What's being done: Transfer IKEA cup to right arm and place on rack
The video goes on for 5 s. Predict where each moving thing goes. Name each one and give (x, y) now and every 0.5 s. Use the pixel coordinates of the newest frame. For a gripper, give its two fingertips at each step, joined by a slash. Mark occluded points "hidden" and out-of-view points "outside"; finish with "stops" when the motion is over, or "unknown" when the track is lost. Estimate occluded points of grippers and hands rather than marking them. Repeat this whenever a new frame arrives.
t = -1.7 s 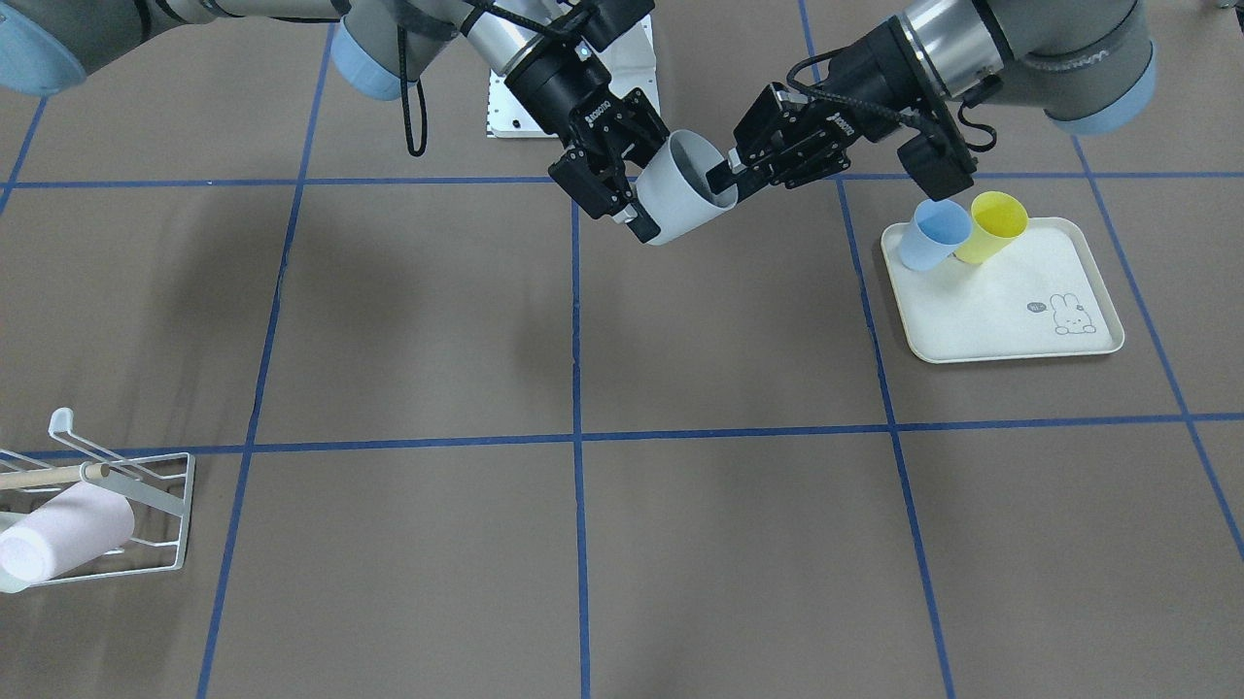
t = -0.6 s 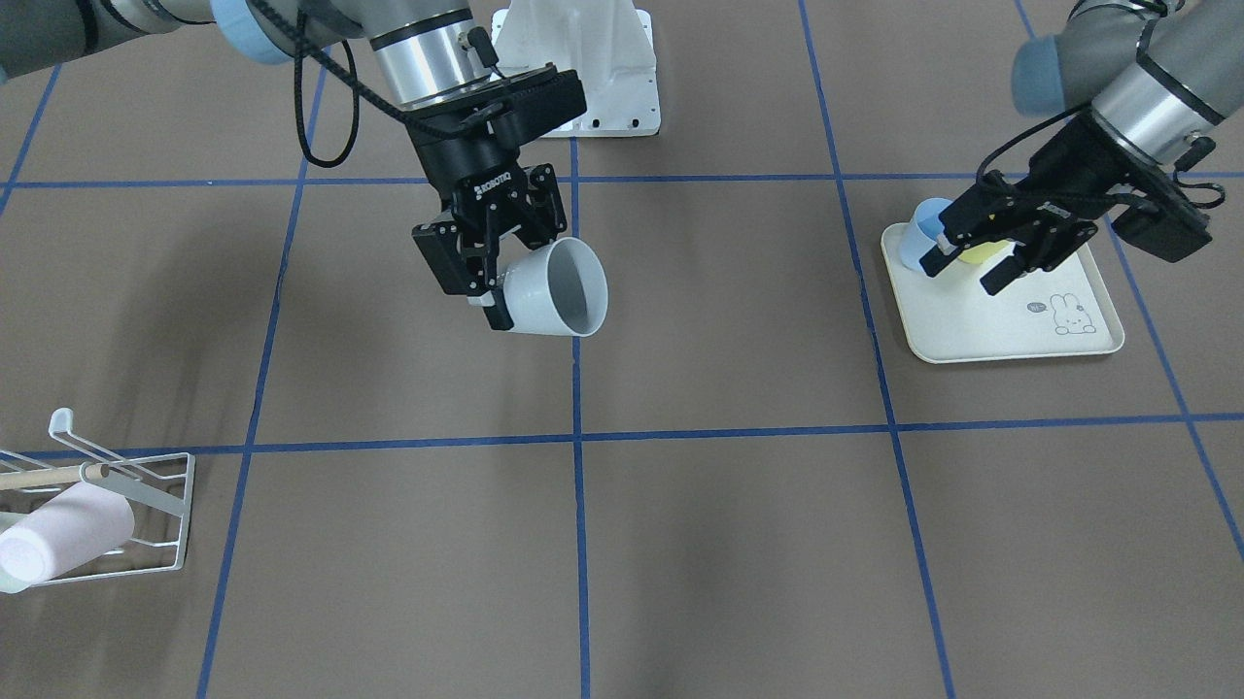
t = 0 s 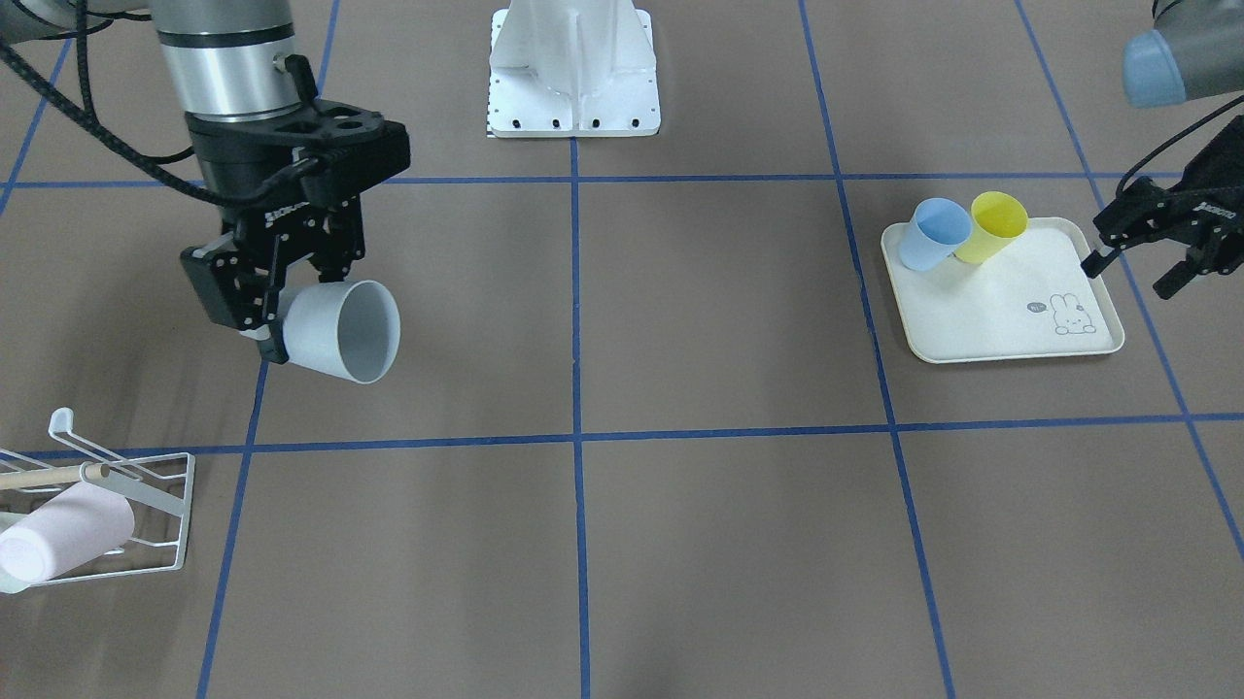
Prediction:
robot's left gripper: (1153, 295)/(1086, 274) (1227, 308)/(1152, 285) stops
robot's right gripper: (342, 317)/(288, 356) (99, 348)/(40, 393) outside outside outside outside outside outside outside outside outside

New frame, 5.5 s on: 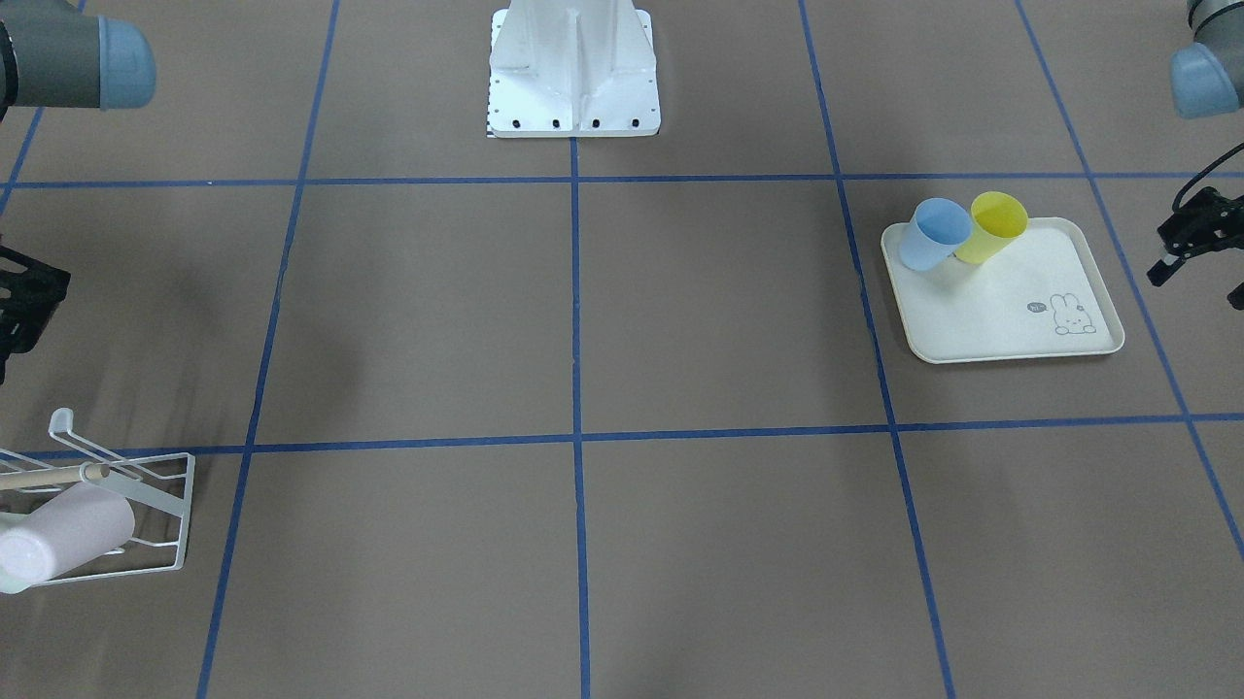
yellow cup: (989, 227) (989, 227) (989, 227) (989, 228) (988, 228) (988, 229) (1004, 230) (1024, 230) (1045, 231) (1021, 213) (985, 190)
robot's left gripper: (1230, 305)/(1155, 283) (1225, 294)/(1152, 274) (1164, 262)/(1096, 247) (1097, 241)/(1033, 228) (1069, 234)/(1008, 219) (1038, 232)/(1017, 227) (1025, 228)/(1024, 228) (1026, 224)/(1025, 223) (1087, 227)/(1086, 227) (1104, 222)/(1104, 222) (1043, 188)/(1042, 188)
robot's right gripper: outside (58, 312)/outside (186, 250)/(92, 306) (278, 223)/(193, 279) (290, 221)/(207, 277) (291, 222)/(208, 278) (291, 224)/(209, 280) (293, 225)/(211, 281) (314, 243)/(236, 303) (357, 255)/(288, 318) (479, 249)/(418, 309)

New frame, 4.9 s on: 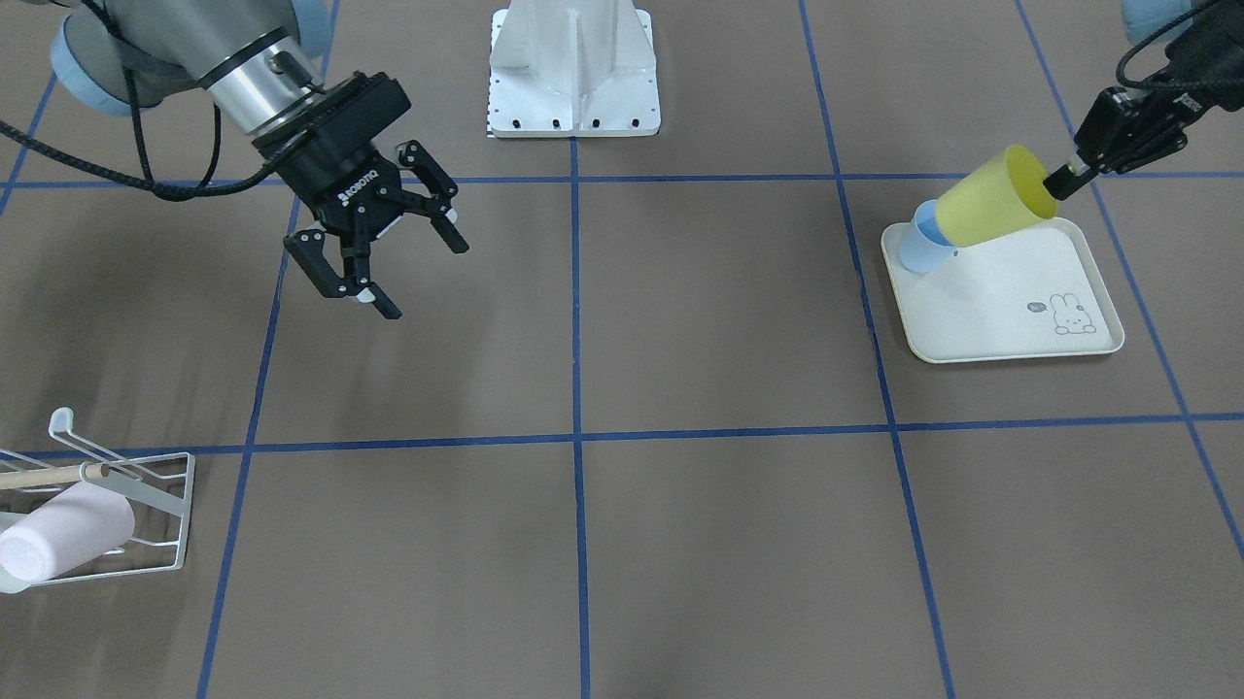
yellow cup: (995, 196) (925, 155) (855, 114) (813, 101) (771, 89) (750, 88) (742, 92) (733, 96) (731, 97) (731, 97) (721, 107)
robot's left gripper: (1052, 194)/(1052, 194) (993, 150)/(992, 149) (914, 116)/(914, 116) (867, 102)/(866, 102) (823, 96)/(823, 96) (807, 98)/(806, 97) (796, 103)/(796, 103) (790, 105)/(789, 105) stops
robot's right gripper: (456, 254)/(395, 314) (601, 204)/(545, 259) (659, 171)/(616, 222) (681, 152)/(645, 201) (697, 134)/(664, 182) (703, 125)/(672, 171) (710, 116)/(679, 162) (714, 109)/(684, 156) (722, 101)/(691, 148) (723, 107)/(694, 148) (723, 112)/(698, 145)

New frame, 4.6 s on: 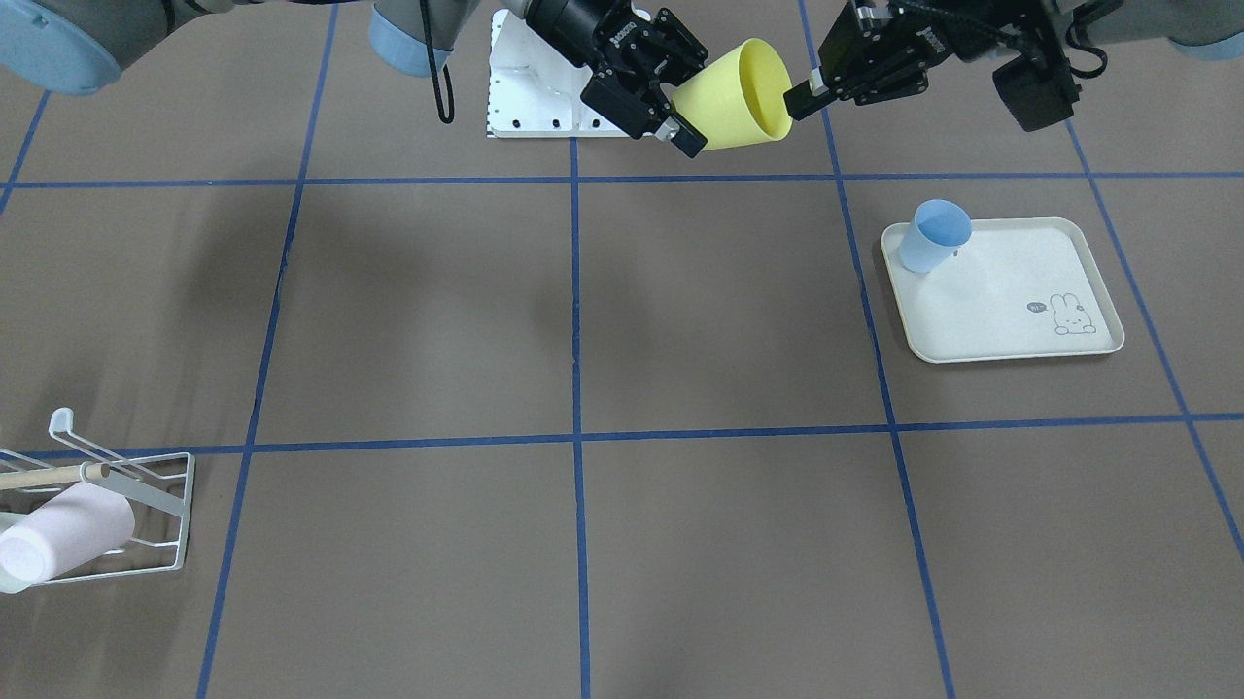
yellow cup: (731, 97) (717, 111) (702, 126) (619, 174) (466, 219) (309, 259) (201, 294) (93, 328) (4, 361) (2, 384) (0, 406)
robot's left gripper: (789, 108)/(788, 108) (789, 113)/(774, 101) (863, 135)/(817, 97) (1019, 225)/(972, 194) (1151, 291)/(1079, 272) (1201, 303)/(1120, 282) (1203, 301)/(1122, 280) stops
robot's right gripper: (723, 110)/(696, 147) (722, 114)/(697, 147) (702, 138)/(677, 170) (610, 173)/(575, 199) (464, 231)/(421, 255) (286, 242)/(244, 270) (102, 251)/(66, 291) outside outside outside outside

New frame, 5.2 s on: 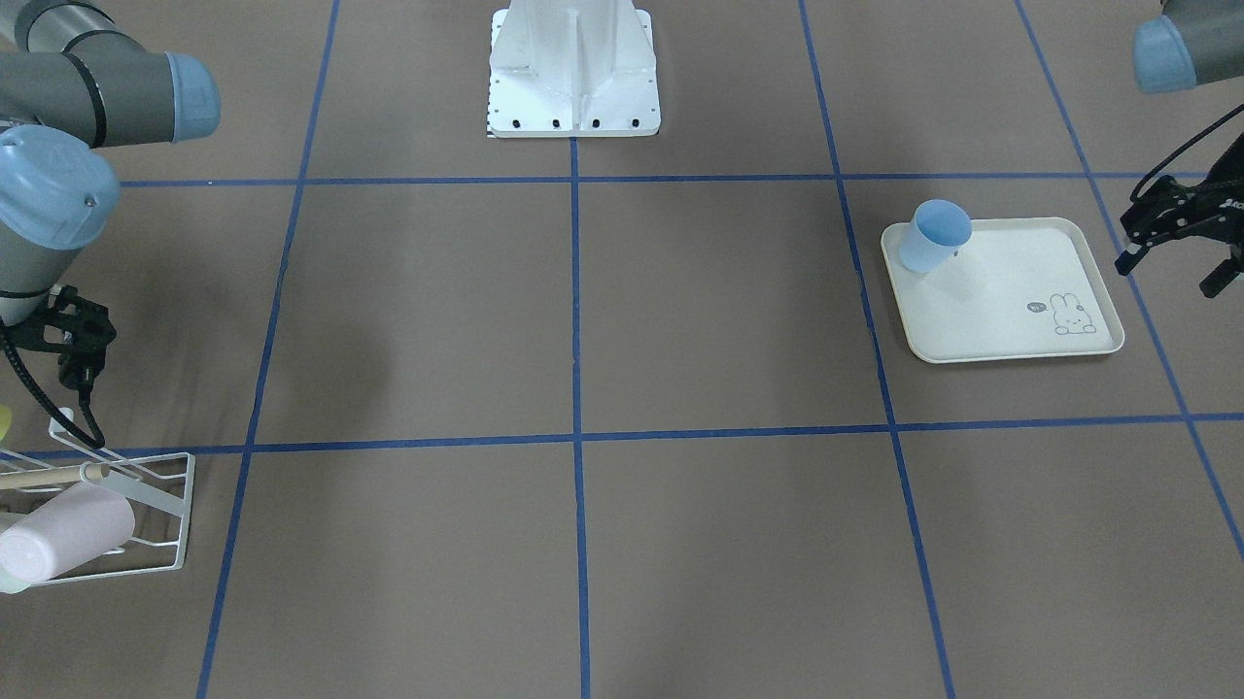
yellow cup: (0, 421) (1, 430) (2, 439) (4, 439) (8, 440) (17, 447) (26, 454) stops
robot's left gripper: (1202, 294)/(1123, 272) (1202, 294)/(1122, 273) (1201, 295)/(1122, 274) (1201, 295)/(1122, 274) (1201, 296)/(1122, 274) (1201, 296)/(1122, 274) (1203, 294)/(1124, 275) (1202, 280)/(1126, 264) (1149, 268)/(1079, 254) (1021, 244)/(961, 236) (1004, 229)/(945, 224)
robot's right gripper: outside outside outside outside outside outside outside (61, 341)/(27, 407) (212, 306)/(152, 365) (348, 264)/(281, 323) (385, 256)/(321, 313)

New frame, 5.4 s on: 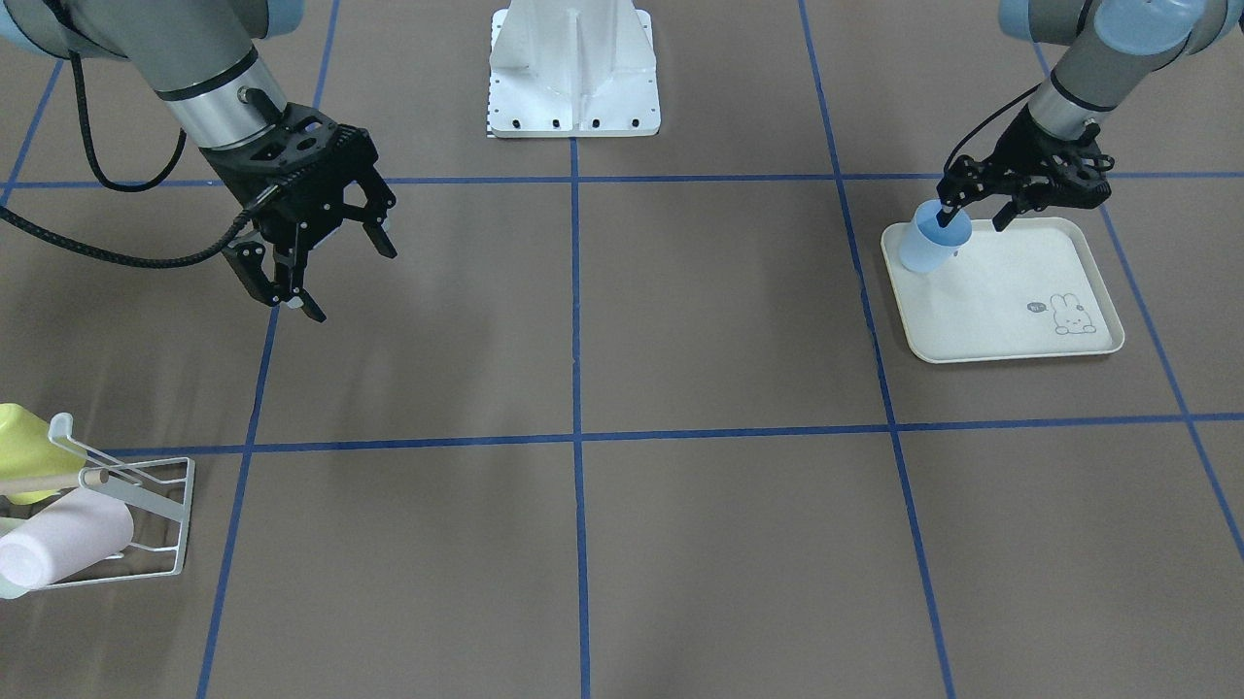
light blue cup: (933, 235) (933, 235) (955, 234) (981, 233) (928, 212) (858, 186) (787, 160) (744, 154) (703, 150) (693, 148) (688, 147)
robot's left gripper: (996, 227)/(943, 223) (975, 229)/(945, 227) (966, 231)/(965, 231) (1012, 231)/(1011, 231) (990, 214)/(989, 214) (918, 190)/(917, 190) (831, 156)/(830, 156) (764, 153)/(763, 153) (739, 148)/(738, 148) (732, 147)/(732, 146) (728, 146)/(727, 146)
robot's right gripper: (386, 258)/(322, 315) (385, 260)/(322, 318) (387, 260)/(324, 318) (402, 263)/(341, 320) (454, 279)/(400, 338) (514, 255)/(469, 313) (596, 215)/(558, 269) (635, 186)/(599, 238) (651, 174)/(615, 226) (656, 171)/(620, 221) (659, 167)/(625, 215)

